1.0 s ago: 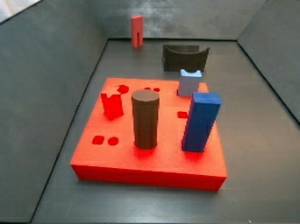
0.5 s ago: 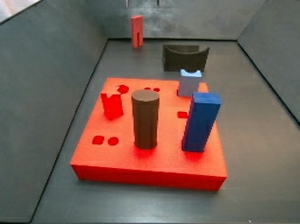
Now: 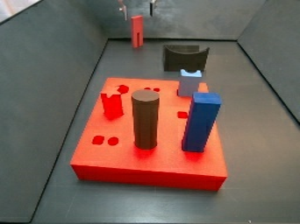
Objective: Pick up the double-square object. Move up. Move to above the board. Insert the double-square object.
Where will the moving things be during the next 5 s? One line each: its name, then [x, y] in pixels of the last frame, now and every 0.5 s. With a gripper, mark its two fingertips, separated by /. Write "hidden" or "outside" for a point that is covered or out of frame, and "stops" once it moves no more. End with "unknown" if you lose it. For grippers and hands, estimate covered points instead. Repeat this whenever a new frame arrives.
red double-square peg: [137, 31] [138, 32] [138, 32] [139, 30] [140, 25] [140, 15] [140, 3] hidden hidden hidden hidden
gripper: [151, 17]/[128, 20] [147, 27]/[127, 32] [142, 31]/[133, 33] [143, 30]/[134, 32] [144, 27]/[135, 30] [145, 14]/[135, 16] outside outside outside outside outside

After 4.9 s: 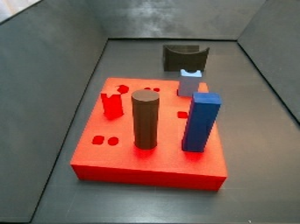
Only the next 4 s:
red double-square peg: hidden hidden hidden hidden [175, 6] [185, 36] [192, 68] [191, 87] [191, 102]
gripper: outside outside outside outside outside [201, 43]/[175, 42] [213, 79]/[190, 77] [206, 93]/[185, 91] [199, 110]/[180, 108]

